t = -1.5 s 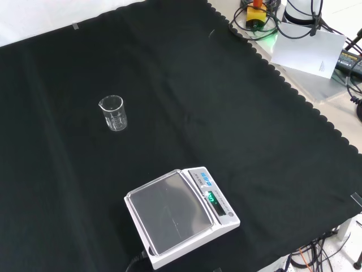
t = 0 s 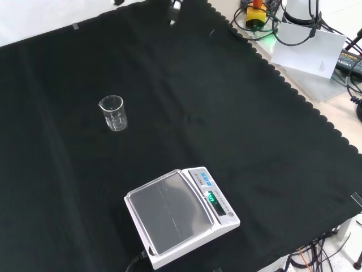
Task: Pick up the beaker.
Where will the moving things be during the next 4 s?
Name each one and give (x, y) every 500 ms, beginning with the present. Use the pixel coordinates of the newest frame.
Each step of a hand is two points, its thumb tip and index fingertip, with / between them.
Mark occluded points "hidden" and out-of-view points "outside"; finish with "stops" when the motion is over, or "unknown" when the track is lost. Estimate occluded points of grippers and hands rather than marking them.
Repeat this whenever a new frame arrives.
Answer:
robot hand: (171, 25)/(116, 5) (148, 56)/(91, 43) (134, 80)/(79, 71) (132, 92)/(78, 87) (133, 103)/(80, 100) (134, 114)/(81, 113) (133, 117)/(86, 119) (131, 119)/(92, 123) (129, 119)/(99, 120)

